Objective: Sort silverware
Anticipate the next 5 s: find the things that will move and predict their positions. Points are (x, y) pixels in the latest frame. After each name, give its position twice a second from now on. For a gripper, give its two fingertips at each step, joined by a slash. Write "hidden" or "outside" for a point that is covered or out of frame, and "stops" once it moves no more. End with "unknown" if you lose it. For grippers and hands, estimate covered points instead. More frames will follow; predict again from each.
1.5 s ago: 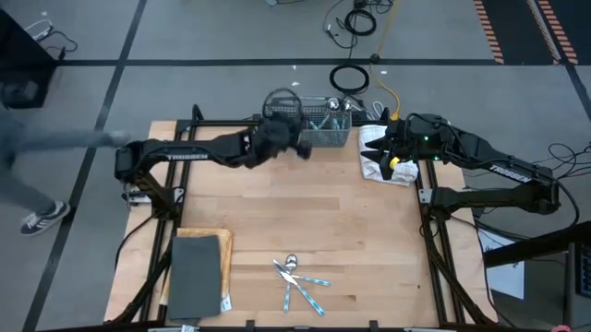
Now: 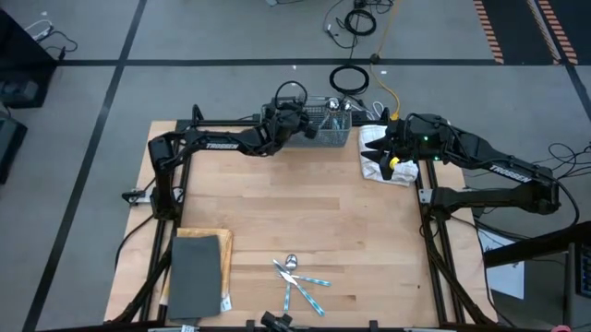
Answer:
knife with blue patterned handle: (299, 288) (299, 288) (299, 288) (299, 288) (299, 288) (299, 288) (299, 288) (298, 282) (290, 232) (287, 139) (299, 92)
robot's left gripper: (299, 107)/(306, 111) (293, 100)/(304, 106) (271, 181)/(276, 192) (262, 190)/(264, 202) (228, 177)/(228, 192) (210, 168)/(211, 182) (207, 167)/(208, 181) (206, 166)/(207, 180) (206, 163)/(207, 178) (204, 154)/(208, 168) (201, 142)/(207, 156)
robot's right gripper: (361, 153)/(364, 146) (361, 153)/(364, 146) (356, 157)/(359, 150) (322, 219)/(323, 211) (296, 263)/(300, 254) (296, 289)/(301, 280) (297, 292)/(301, 284) (303, 287)/(303, 287) (288, 240)/(288, 240) (292, 130)/(292, 130) (300, 92)/(300, 92)

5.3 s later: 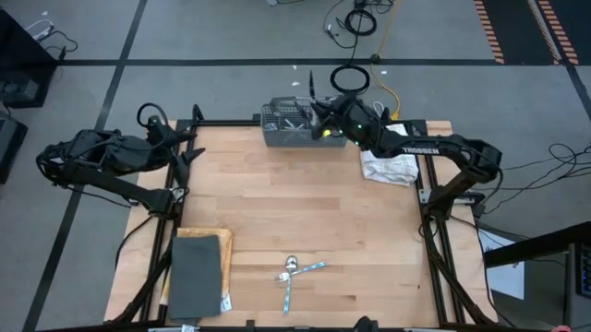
knife with blue patterned handle: (314, 100) (319, 103) (322, 114) (324, 119) stops
fork with blue patterned handle: (301, 271) (301, 271) (301, 271) (301, 271) (301, 271) (301, 271) (301, 271) (301, 271) (300, 261) (314, 243) (300, 200)
spoon with blue patterned handle: (289, 283) (289, 283) (289, 283) (289, 283) (289, 283) (289, 283) (289, 283) (289, 283) (285, 279) (295, 271) (295, 271)
robot's right gripper: (312, 102)/(312, 102) (319, 105)/(319, 105) (315, 112)/(319, 109) (312, 110)/(320, 102) (301, 214)/(302, 199) (298, 260)/(298, 245) (305, 275)/(304, 260) (315, 271)/(315, 261) (316, 264)/(316, 264) (327, 240)/(327, 240) (294, 209)/(294, 209)

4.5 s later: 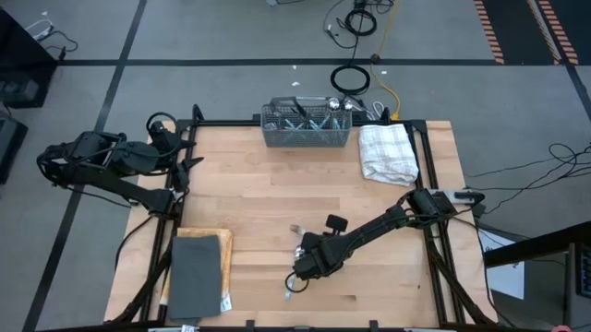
fork with blue patterned handle: (314, 243) (300, 200) (286, 158) (272, 116) (285, 107) (289, 107) (287, 114) (285, 124) stops
robot's right gripper: (327, 240)/(327, 240) (294, 209)/(294, 209) (275, 156)/(275, 156) (267, 124)/(267, 124) (290, 116)/(290, 116) (291, 114)/(291, 114) (290, 119)/(292, 117) (289, 121)/(294, 116) (288, 131)/(293, 125) (277, 125)/(282, 118) (279, 126)/(284, 119)

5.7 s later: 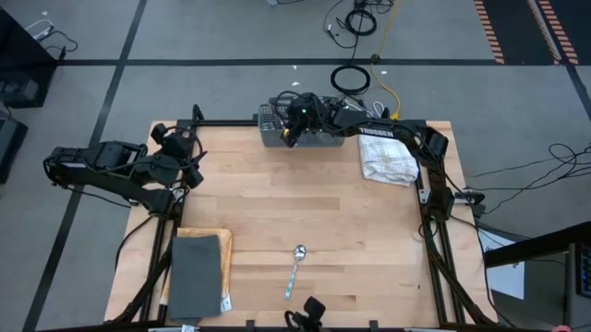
fork with blue patterned handle: (282, 124) (282, 124) (285, 138) (288, 153) (292, 166) (297, 172) (299, 171) (301, 170) (306, 173) (299, 174) (272, 116)
robot's right gripper: (282, 124)/(287, 119) (280, 125)/(284, 120) (283, 125)/(284, 125) (283, 115)/(283, 115) (283, 139)/(286, 135) (300, 179)/(310, 175) (292, 171)/(302, 171) (295, 178)/(304, 178) (310, 183)/(311, 183) (298, 193)/(298, 193) (267, 118)/(267, 118)

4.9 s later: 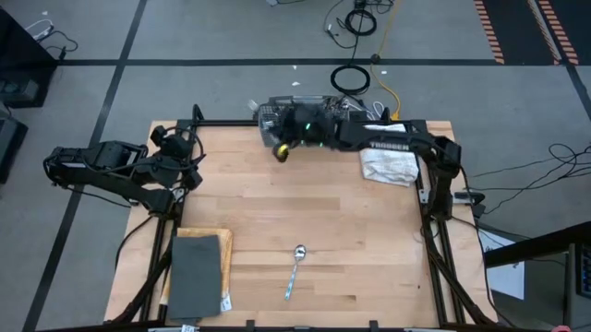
fork with blue patterned handle: (271, 117) (279, 110) (280, 110) (284, 111) (288, 113) (291, 117) stops
robot's left gripper: (197, 143)/(206, 155) (193, 135)/(203, 147) (191, 132)/(202, 143) (191, 132)/(202, 143) (191, 132)/(202, 144) (193, 133)/(204, 143) (216, 129)/(227, 138) (236, 151)/(244, 162) (231, 161)/(238, 173) stops
robot's right gripper: (269, 130)/(269, 130) (275, 112)/(275, 112) (275, 112)/(275, 112) (276, 112)/(276, 110) (279, 109)/(282, 102) (289, 108)/(291, 100) (312, 155)/(313, 146) (308, 257)/(303, 248) (296, 271)/(290, 264) (301, 262)/(299, 260) (304, 233)/(304, 232)

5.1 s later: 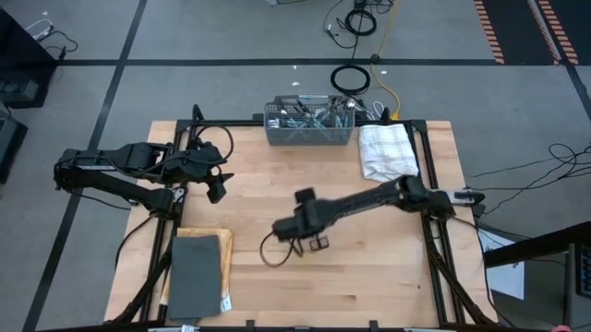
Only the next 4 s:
spoon with blue patterned handle: hidden hidden (356, 98) (357, 105) (359, 110) (361, 108) (360, 105) (354, 106) (351, 109)
robot's right gripper: (310, 219)/(310, 219) (339, 141)/(339, 141) (359, 99)/(359, 99) (360, 102)/(360, 102) (364, 106)/(364, 106) (370, 103)/(370, 103) (365, 101)/(365, 101) (361, 103)/(361, 103) (357, 105)/(357, 105)

